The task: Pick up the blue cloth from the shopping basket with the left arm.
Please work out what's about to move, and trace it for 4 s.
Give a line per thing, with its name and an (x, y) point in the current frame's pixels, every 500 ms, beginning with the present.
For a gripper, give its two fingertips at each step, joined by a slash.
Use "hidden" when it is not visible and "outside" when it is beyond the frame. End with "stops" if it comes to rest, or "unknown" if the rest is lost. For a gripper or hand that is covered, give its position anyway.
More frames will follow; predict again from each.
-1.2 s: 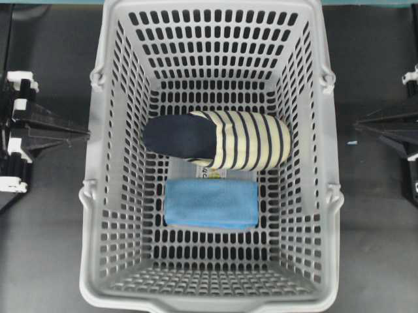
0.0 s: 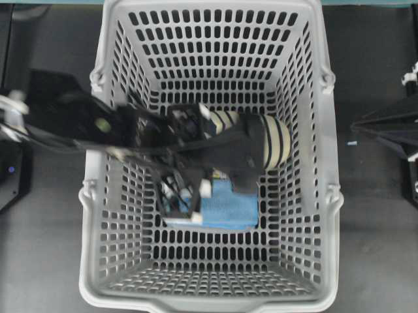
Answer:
blue cloth: (211, 204) (211, 204) (211, 204) (212, 202) (214, 191) (214, 187) (214, 181) (214, 170) (214, 164)
robot's left gripper: (232, 172)/(231, 185) (241, 182)/(235, 228) (236, 193)/(232, 222) (241, 197)/(240, 207) (248, 180)/(247, 192) (249, 180)/(247, 193) (249, 179)/(248, 192) (244, 161)/(243, 173) unknown
robot's right gripper: (369, 127)/(368, 116) (375, 125)/(374, 114) (378, 124)/(378, 114) (379, 126)/(378, 116) (386, 124)/(385, 113) (389, 123)/(388, 113) stops

